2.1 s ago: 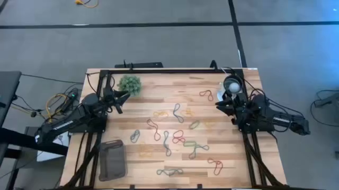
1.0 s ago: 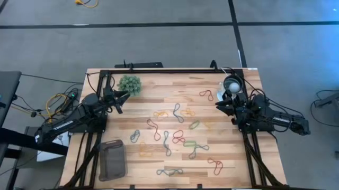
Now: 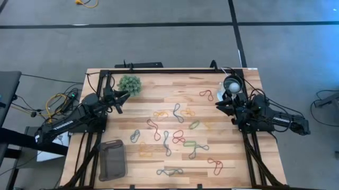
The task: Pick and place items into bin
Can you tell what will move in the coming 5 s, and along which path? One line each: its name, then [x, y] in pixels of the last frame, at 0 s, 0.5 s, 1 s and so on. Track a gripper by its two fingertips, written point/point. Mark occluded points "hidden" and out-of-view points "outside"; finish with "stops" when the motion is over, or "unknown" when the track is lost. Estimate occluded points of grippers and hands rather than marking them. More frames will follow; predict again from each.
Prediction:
robot's right gripper: [216, 107]/[215, 104] [216, 107]/[215, 104] [216, 107]/[215, 104] [216, 107]/[215, 104] [216, 104]/[215, 102] [218, 103]/[217, 100] [208, 103]/[209, 100] [202, 108]/[203, 105] [203, 108]/[205, 106] [202, 103]/[204, 101] [205, 101]/[207, 100]

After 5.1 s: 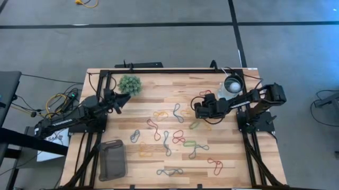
red rubber band: [207, 94] [207, 94] [207, 94] [207, 95] [201, 97] [183, 106] [178, 104] [174, 106] [172, 106] [170, 105] [169, 105]
robot's left gripper: [130, 94]/[131, 97] [130, 95]/[131, 97] [130, 95]/[131, 97] [130, 95]/[131, 97] [130, 95]/[131, 97] [132, 98]/[132, 101] [128, 95]/[127, 100] [157, 93]/[158, 97] [171, 102]/[171, 106] [171, 102]/[172, 107] [171, 100]/[171, 103]
robot's right gripper: [205, 101]/[208, 100] [208, 100]/[211, 100] [209, 99]/[212, 99] [208, 100]/[210, 100] [201, 104]/[201, 104] [183, 104]/[183, 104] [178, 100]/[178, 100] [174, 104]/[174, 104] [173, 105]/[173, 105] [172, 102]/[172, 102] [167, 102]/[167, 102]

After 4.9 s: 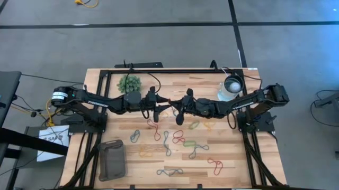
red rubber band: [169, 105] [168, 108] [167, 112] [159, 120] [127, 146] hidden hidden hidden hidden hidden hidden
robot's left gripper: [171, 100]/[172, 104] [171, 101]/[171, 101] [171, 103]/[171, 103] [154, 118]/[154, 118] [126, 148]/[126, 148] [111, 154]/[111, 154] [104, 151]/[104, 151] [114, 145]/[114, 146] [118, 145]/[119, 148] [136, 136]/[137, 139] [151, 121]/[152, 124]
robot's right gripper: [169, 102]/[169, 102] [167, 102]/[167, 102] [173, 108]/[173, 107] [188, 111]/[189, 109] [190, 110]/[191, 108] [190, 107]/[191, 105] stops

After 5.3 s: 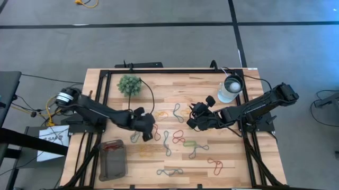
red rubber band: [154, 129] [154, 129] [154, 130] [154, 130] [152, 131] [144, 132] hidden hidden hidden hidden hidden
robot's left gripper: [152, 123]/[153, 126] [154, 124]/[155, 126] [154, 125]/[155, 128] [154, 128]/[154, 128] [152, 128]/[152, 128] [137, 117]/[137, 117] [130, 130]/[130, 130] [117, 147]/[117, 147] [104, 144]/[104, 144] [108, 142]/[108, 142] [117, 146]/[117, 146]

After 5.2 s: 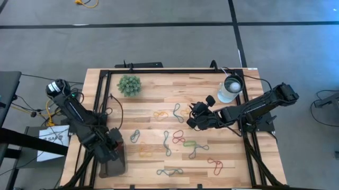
robot's left gripper: [118, 145]/[118, 145] [116, 144]/[118, 146] [124, 147]/[125, 149] [137, 128]/[138, 129] [141, 113]/[142, 114] [141, 107]/[143, 108] [140, 107]/[141, 108] [140, 107]/[141, 108] [140, 107]/[141, 108] [140, 110]/[141, 111] [140, 110]/[141, 111]
robot's right gripper: [189, 106]/[191, 104] [189, 106]/[191, 104] [188, 109]/[190, 107] [186, 128]/[186, 126] [189, 136]/[189, 134] [190, 133]/[190, 130] [219, 156]/[219, 154] [215, 161]/[215, 158] [211, 159]/[211, 157] stops

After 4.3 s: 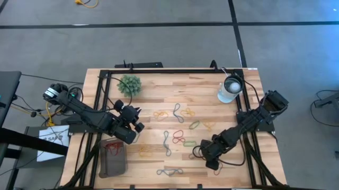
red rubber band: [216, 166] [216, 166] hidden [176, 143] [161, 131] [160, 129] [160, 129] [160, 129] [159, 129] [159, 129] [144, 136]
robot's left gripper: [140, 108]/[141, 109] [140, 110]/[141, 111] [140, 111]/[141, 113] [145, 115]/[146, 116] [149, 123]/[150, 125] [156, 127]/[156, 128] [157, 125]/[158, 129] [157, 120]/[159, 125] [158, 122]/[160, 127] [158, 123]/[158, 123] [148, 128]/[148, 128]
robot's right gripper: [211, 159]/[211, 157] [212, 160]/[213, 158] [205, 156]/[205, 156] [176, 139]/[176, 139] [161, 124]/[161, 124] [159, 122]/[159, 122] [159, 123]/[159, 123] [159, 123]/[159, 123] [159, 123]/[159, 123] [159, 127]/[159, 125] [166, 136]/[166, 134]

